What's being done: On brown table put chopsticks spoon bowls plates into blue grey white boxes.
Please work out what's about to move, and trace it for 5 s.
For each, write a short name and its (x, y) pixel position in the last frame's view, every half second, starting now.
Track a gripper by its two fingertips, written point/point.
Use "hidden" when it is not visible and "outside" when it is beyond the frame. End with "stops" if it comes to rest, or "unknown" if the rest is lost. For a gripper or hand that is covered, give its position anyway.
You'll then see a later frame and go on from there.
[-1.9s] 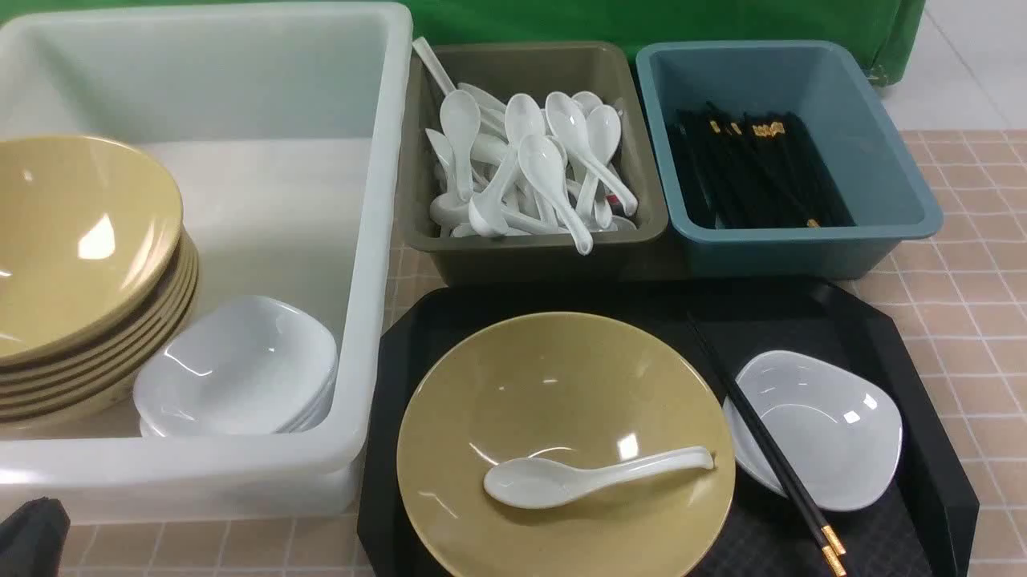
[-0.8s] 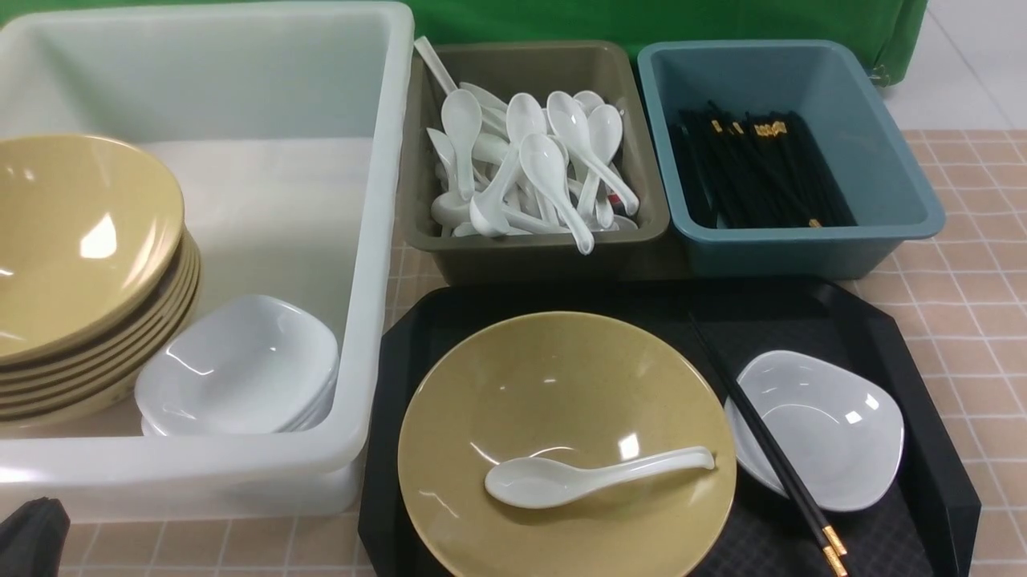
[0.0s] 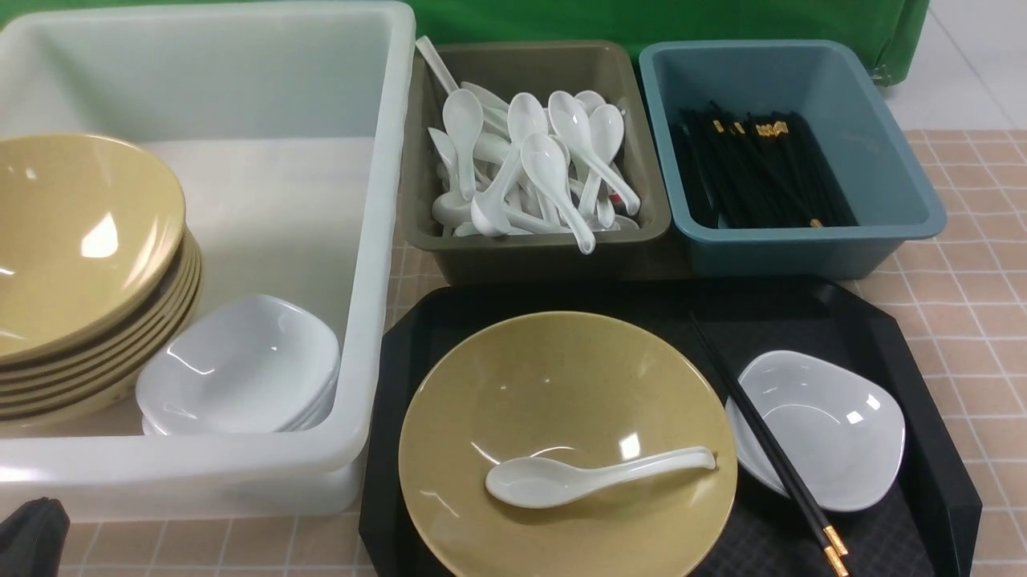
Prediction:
black chopsticks with gold ends: (772, 447) (772, 447) (772, 447) (772, 447) (772, 447) (772, 447) (772, 447) (785, 443) (817, 428) (796, 131) (780, 112)
robot's left gripper: (54, 515)/(54, 515) (59, 508)/(59, 508) (76, 474)/(76, 474) (70, 453)/(70, 452) (103, 418)/(103, 418) (255, 347)/(255, 347) (507, 414)/(507, 414) (500, 364)/(500, 365) (498, 329)/(498, 329) (556, 111)/(556, 111) (591, 51)/(592, 51)
robot's right gripper: outside outside outside outside outside (921, 434)/(929, 426) (774, 433)/(829, 395) (757, 446)/(804, 415) (789, 443)/(804, 433) (767, 120)/(785, 112) (756, 83)/(775, 80)

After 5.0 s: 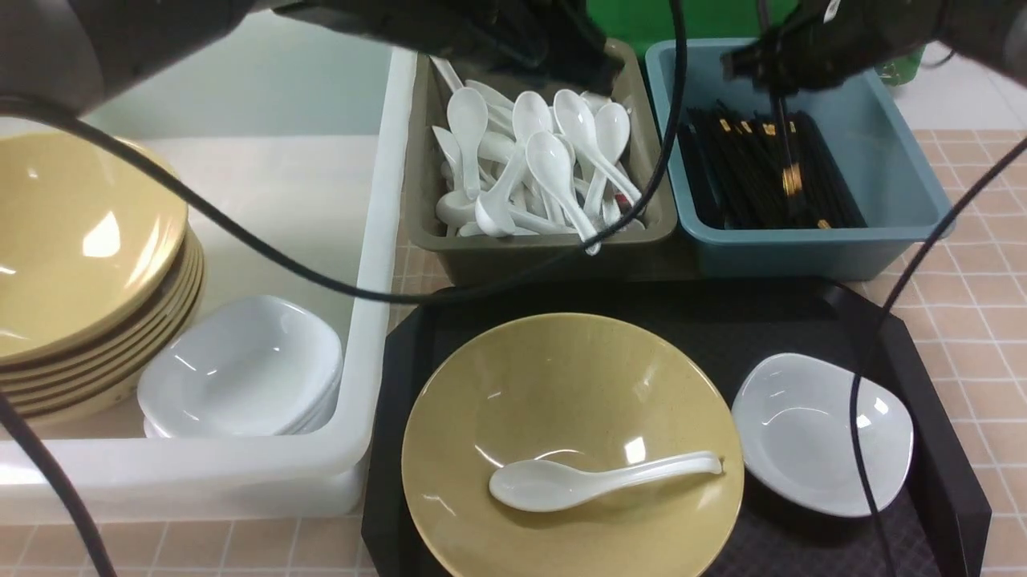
black chopsticks with gold ends: (780, 112) (764, 170) (764, 170) (764, 170) (764, 170) (764, 170) (764, 170) (764, 170) (764, 170) (764, 170) hidden
white soup spoon: (591, 478) (591, 478) (591, 478) (591, 479) (576, 371) (557, 76) (543, 111) (541, 135) (537, 143) (531, 155) hidden
large tan bowl: (568, 449) (568, 449) (568, 449) (568, 449) (568, 449) (568, 449) (568, 449) (568, 449) (579, 449) (535, 350) (267, 165)
robot's left gripper: (591, 51)/(592, 51) (358, 189)/(358, 189) (263, 412)/(264, 413) (273, 422)/(274, 423) (264, 355)/(265, 355) (285, 115)/(285, 115) (404, 126)/(405, 126) (499, 280)/(536, 318) (496, 353)/(530, 388) (512, 314)/(513, 315) outside
robot's right gripper: (756, 83)/(775, 80) (758, 115)/(806, 85) (628, 381)/(635, 315) (614, 510)/(607, 451) (601, 432)/(600, 408) (554, 86)/(571, 69) (553, 82)/(614, 47) (649, 95)/(697, 57) (723, 180)/(757, 146) (755, 122)/(759, 116) (495, 194)/(497, 186)

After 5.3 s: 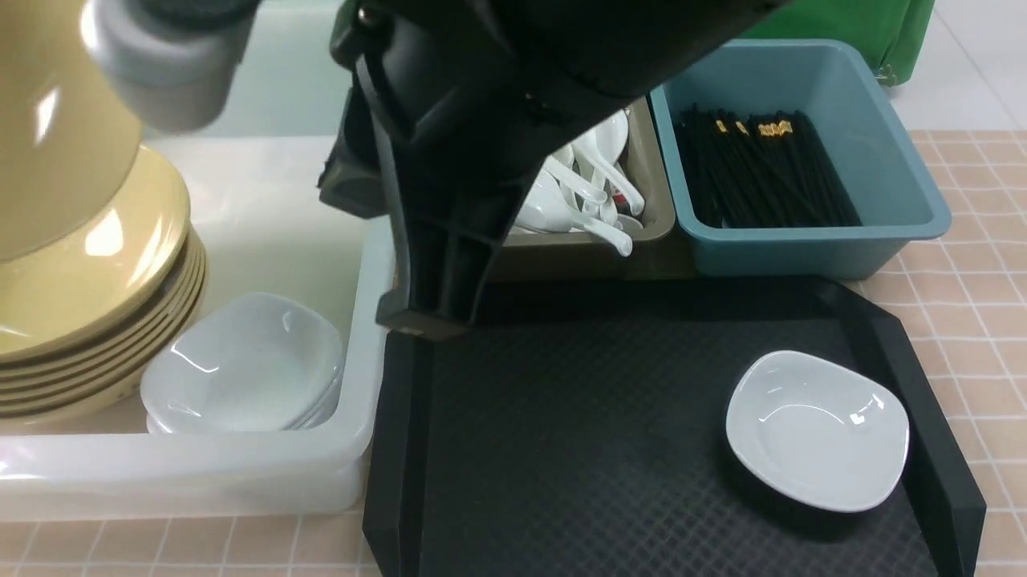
large tan bowl: (0, 112) (22, 189) (35, 236) stops
small white dish: (815, 431) (815, 431) (815, 431) (815, 431) (818, 437) (826, 450) (626, 404) (426, 359) (226, 313) (231, 333) (235, 353)
robot's left gripper: outside outside outside (473, 194)/(544, 214) (718, 371)/(782, 407) (773, 400)/(800, 414) (659, 187)/(660, 188) (189, 201)/(190, 201) (164, 265)/(164, 266) (159, 291)/(192, 302) (20, 196)/(77, 210)
robot's right gripper: (359, 194)/(361, 186) (379, 211)/(380, 203) (475, 183)/(478, 175) (873, 222)/(878, 217) outside outside (946, 349)/(950, 342) (526, 389)/(529, 379) (484, 393)/(487, 383) (493, 392)/(495, 382) (598, 335)/(601, 325)

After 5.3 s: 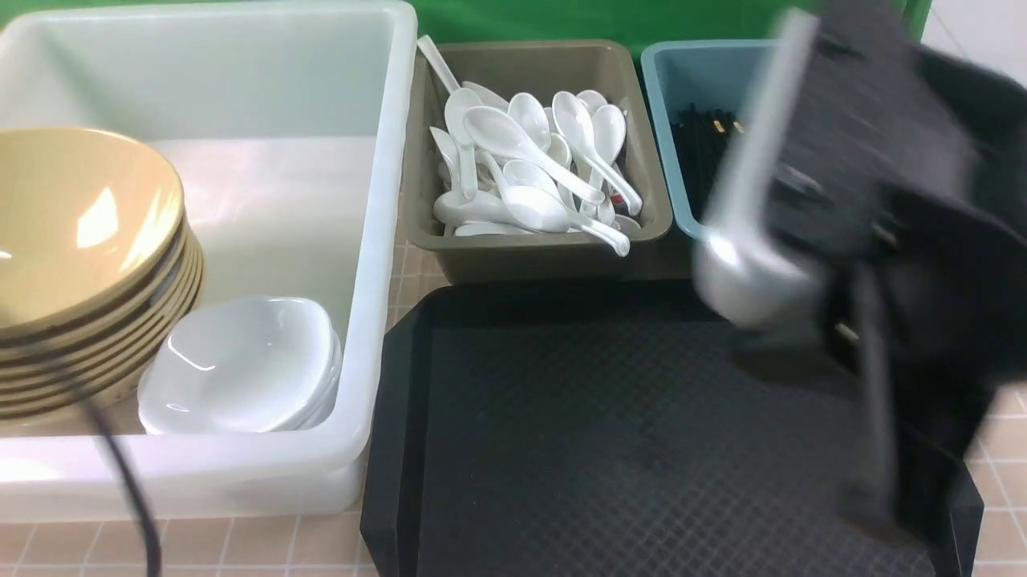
robot's left gripper: outside outside outside outside outside outside outside outside (28, 471)/(28, 471) (61, 516)/(61, 516) (61, 517)/(62, 517)
robot's right gripper: (751, 357)/(755, 346) (872, 361)/(878, 345) (896, 365)/(904, 346) (933, 363)/(936, 356) outside outside stops

